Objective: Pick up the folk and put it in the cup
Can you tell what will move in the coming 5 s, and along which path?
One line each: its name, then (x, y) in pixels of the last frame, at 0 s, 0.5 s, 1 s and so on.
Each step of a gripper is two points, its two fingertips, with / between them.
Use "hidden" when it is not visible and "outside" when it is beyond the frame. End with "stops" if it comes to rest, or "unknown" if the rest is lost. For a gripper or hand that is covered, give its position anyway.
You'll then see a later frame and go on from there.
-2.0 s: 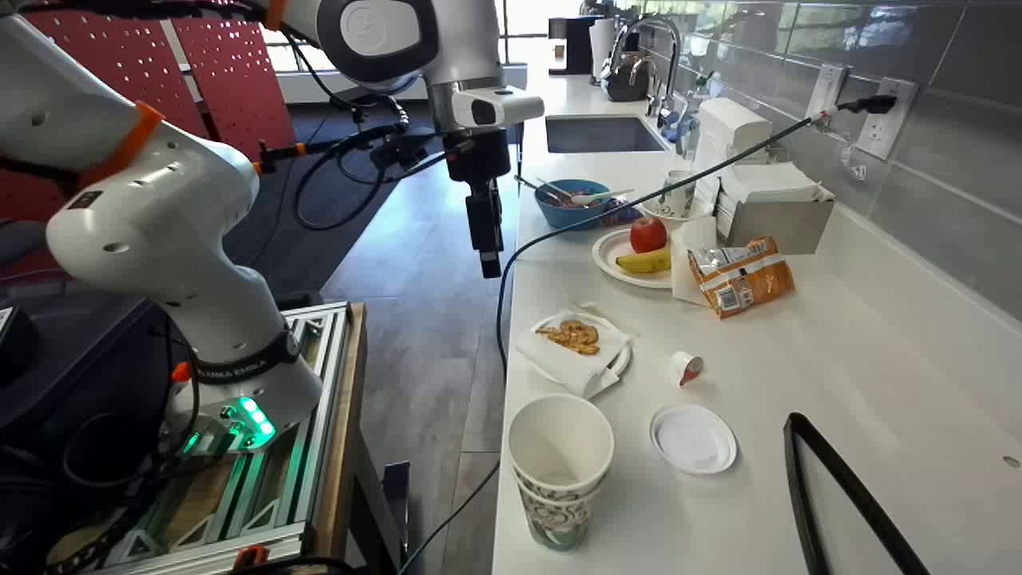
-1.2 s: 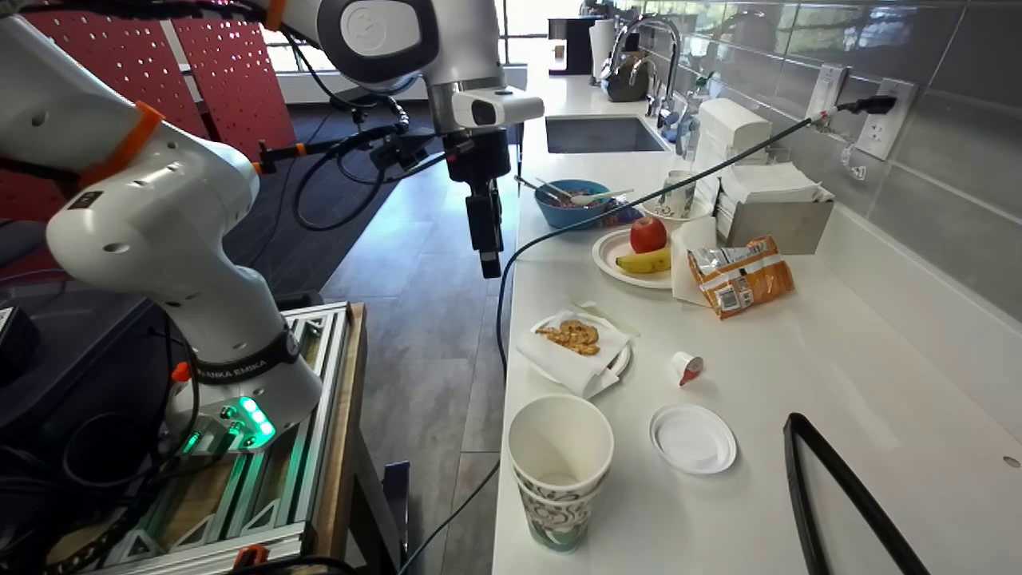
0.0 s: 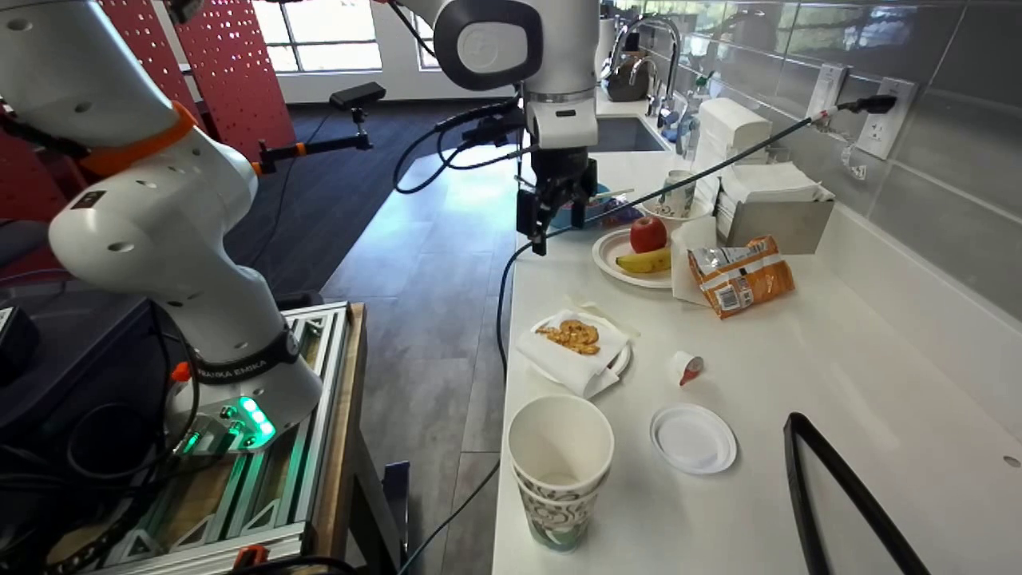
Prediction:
white plastic fork: (610, 318) (610, 318) (610, 318) (610, 318) (610, 318) (610, 318) (610, 318) (610, 318) (611, 318) (638, 278) (709, 252)
gripper: (541, 255)/(576, 230) (575, 281)/(614, 255) (578, 286)/(618, 261) (576, 304)/(616, 279) (570, 308)/(609, 285) (590, 305)/(613, 291) (596, 311)/(616, 299) (594, 313)/(617, 300) (597, 317)/(611, 310) (624, 280)/(629, 276) (691, 251)/(697, 244)

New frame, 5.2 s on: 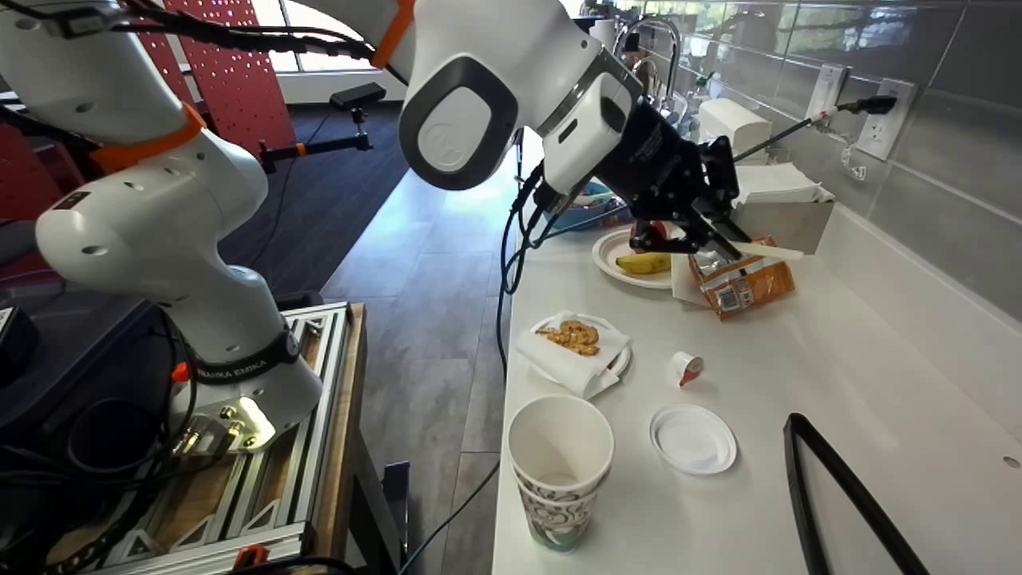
white plastic fork: (744, 248) (714, 269) (679, 239) (660, 254) (617, 347) (578, 432) (564, 455) (555, 467) (556, 481) stops
gripper: (731, 254)/(738, 245) (711, 291)/(721, 280) (675, 235)/(684, 225) (656, 265)/(668, 255) (602, 362)/(618, 354) (566, 432)/(582, 427) (550, 451)/(565, 447) (527, 452)/(586, 439) (501, 423)/(607, 400) (464, 310)/(568, 295) (417, 250)/(526, 243)

